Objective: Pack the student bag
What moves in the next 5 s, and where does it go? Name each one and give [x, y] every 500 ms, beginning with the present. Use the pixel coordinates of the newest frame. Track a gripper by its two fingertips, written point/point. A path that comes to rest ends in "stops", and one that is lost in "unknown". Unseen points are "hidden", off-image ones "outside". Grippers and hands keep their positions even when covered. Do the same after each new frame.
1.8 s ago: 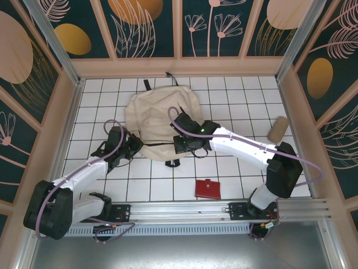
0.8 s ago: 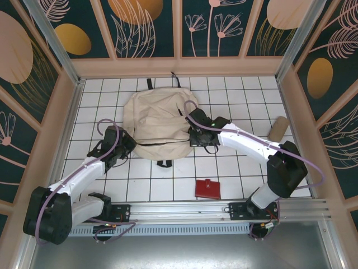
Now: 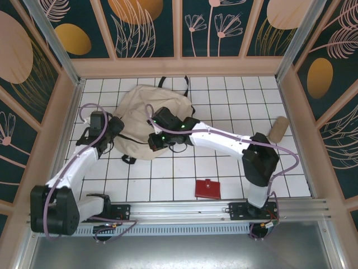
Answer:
beige backpack: [152, 121] [149, 120] [147, 121] [146, 122] [146, 122] [147, 123] [147, 123] [151, 125] [161, 129] [167, 132] [167, 132]
robot's left gripper: [108, 132]/[117, 123] [120, 145]/[128, 136] [124, 146]/[126, 144] [125, 149]/[125, 149] [125, 149]/[125, 148] [125, 148]/[125, 147] [124, 147]/[125, 146] [116, 144]/[125, 135] [115, 136]/[127, 128] [118, 135]/[131, 128] [137, 132]/[149, 126]
robot's right gripper: [151, 145]/[151, 145] [143, 148]/[143, 148] [142, 154]/[142, 154] [152, 152]/[152, 152] [161, 145]/[161, 145] [166, 142]/[166, 142] [171, 136]/[171, 136] [183, 139]/[183, 139] [209, 136]/[210, 136] [204, 118]/[217, 122] [197, 120]/[207, 125]

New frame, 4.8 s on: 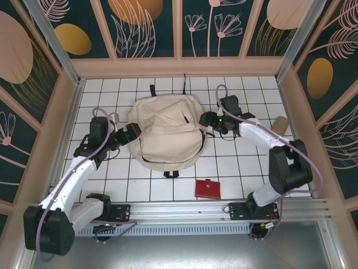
robot's left gripper: [126, 136]/[139, 129] [154, 121]/[165, 116] [176, 115]/[183, 112] [181, 116]/[184, 114] [185, 117]/[188, 116] [186, 117]/[187, 117] [181, 114]/[181, 114] [180, 114]/[180, 114] [179, 114]/[179, 114] [178, 116]/[178, 116] [173, 116]/[173, 116]
robot's right gripper: [202, 121]/[213, 126] [194, 114]/[201, 117] [194, 115]/[200, 118] [202, 112]/[208, 115] [203, 114]/[208, 116] [203, 113]/[208, 116] [200, 114]/[205, 116] [188, 115]/[192, 117] [186, 116]/[193, 118] [188, 120]/[188, 120] [190, 119]/[190, 119]

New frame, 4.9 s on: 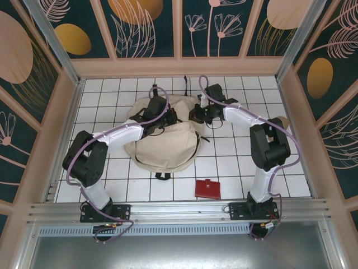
brown glasses case: [279, 129] [279, 129] [279, 129] [279, 129] [279, 129] [279, 129] [279, 129] [274, 126] [246, 126] [217, 126] [189, 126]
robot's left gripper: [174, 116]/[174, 116] [163, 114]/[163, 114] [142, 120]/[142, 120] [138, 123]/[138, 123] [128, 120]/[143, 112] [123, 125]/[140, 118] [123, 125]/[141, 118] [124, 123]/[142, 116] [125, 124]/[143, 117] [133, 124]/[150, 118] [148, 113]/[162, 110]
robot's right gripper: [189, 119]/[189, 119] [191, 120]/[191, 120] [192, 120]/[192, 120] [192, 120]/[192, 120] [206, 110]/[220, 113] [259, 119]/[275, 131] [271, 124]/[285, 136] [268, 127]/[279, 136] [262, 125]/[271, 132] [213, 115]/[224, 117] [186, 133]/[196, 132]

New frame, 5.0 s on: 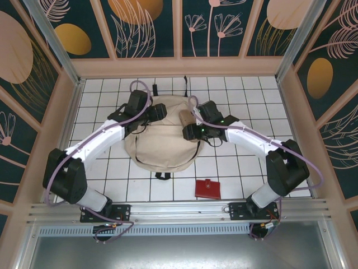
brown glasses case: [189, 126] [191, 128] [190, 129] [184, 134] [176, 142] hidden hidden hidden [170, 132] [169, 129] [168, 125]
robot's left gripper: [148, 113]/[162, 110] [152, 116]/[161, 113] [157, 113]/[159, 111] [156, 108]/[156, 108] [157, 107]/[157, 107] [157, 107]/[157, 107] [141, 113]/[150, 107] [142, 118]/[151, 111] [126, 132]/[141, 122] [120, 140]/[136, 130] [121, 141]/[138, 132]
robot's right gripper: [186, 134]/[196, 132] [187, 137]/[197, 135] [187, 137]/[197, 135] [181, 145]/[191, 142] [175, 152]/[184, 148] [172, 142]/[182, 137] [164, 134]/[174, 129] [168, 135]/[184, 132] [166, 140]/[175, 143] [164, 137]/[169, 140] [170, 129]/[173, 131]

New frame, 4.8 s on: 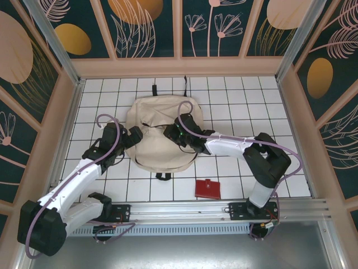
red wallet: [208, 189] [208, 189] [208, 189] [208, 189] [208, 189] [208, 189] [208, 189] [208, 189] [208, 189] [208, 185] [210, 178]
robot's left gripper: [121, 141]/[137, 132] [122, 141]/[139, 132] [124, 142]/[140, 133] [126, 142]/[142, 133] [126, 143]/[142, 134] [126, 143]/[142, 134] [126, 143]/[142, 135] [130, 142]/[146, 135] [132, 134]/[148, 126] [133, 131]/[148, 122] [139, 131]/[153, 122]
robot's right gripper: [166, 132]/[170, 134] [174, 128]/[175, 128] [171, 128]/[176, 130] [165, 127]/[183, 122] [173, 125]/[189, 117] [178, 119]/[193, 114] [179, 119]/[194, 114] [190, 132]/[208, 129] [203, 175]/[216, 174] [203, 186]/[215, 186] [205, 173]/[218, 176]

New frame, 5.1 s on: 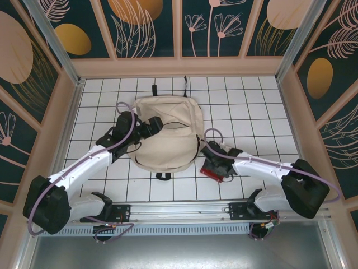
red wallet: [214, 171] [220, 161] [220, 161] [220, 161] [220, 161] [219, 161] [219, 161] [217, 159] [209, 150] [200, 141] [191, 131]
robot's left gripper: [145, 129]/[160, 122] [171, 140]/[185, 136] [205, 145]/[215, 144] [204, 157]/[215, 156] [206, 160]/[215, 157] [207, 161]/[216, 158] [208, 160]/[213, 158] [215, 150]/[221, 148] [204, 148]/[210, 147] [204, 147]/[206, 146] [185, 127]/[186, 127]
robot's right gripper: [209, 165]/[222, 169] [217, 146]/[229, 152] [229, 155]/[235, 160] [230, 159]/[235, 163] [229, 159]/[233, 163] [226, 161]/[230, 164] [226, 160]/[230, 164] [221, 158]/[225, 161] [213, 157]/[217, 160] [213, 155]/[218, 160] [204, 135]/[213, 144]

